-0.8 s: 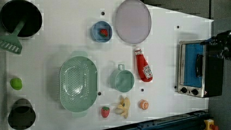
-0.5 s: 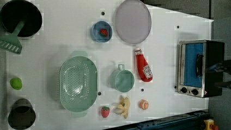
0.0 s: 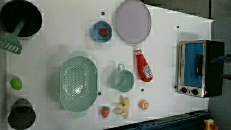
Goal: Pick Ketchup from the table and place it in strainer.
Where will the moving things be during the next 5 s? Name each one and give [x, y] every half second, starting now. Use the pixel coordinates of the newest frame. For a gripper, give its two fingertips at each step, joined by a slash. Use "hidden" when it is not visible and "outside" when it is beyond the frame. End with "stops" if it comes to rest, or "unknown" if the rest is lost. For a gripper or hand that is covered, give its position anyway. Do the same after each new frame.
red ketchup bottle: [144, 66] [144, 66] [144, 66] [144, 66] [144, 66] [144, 66] [145, 67] [163, 67] [165, 69] [139, 75] [113, 82]
black robot gripper: [211, 61]/[221, 76] [175, 62]/[187, 69] [162, 67]/[172, 70] [151, 72]/[159, 73] [142, 72]/[152, 73] [137, 71]/[147, 72] [139, 73]/[148, 73] [156, 74]/[165, 75] [157, 77]/[166, 78] [130, 84]/[139, 85] [103, 91]/[113, 92]

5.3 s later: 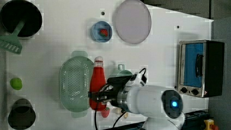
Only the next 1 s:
red ketchup bottle: [98, 86] [89, 86] [80, 87]
black robot gripper: [88, 94]/[98, 96] [84, 92]/[94, 93] [80, 90]/[90, 91]

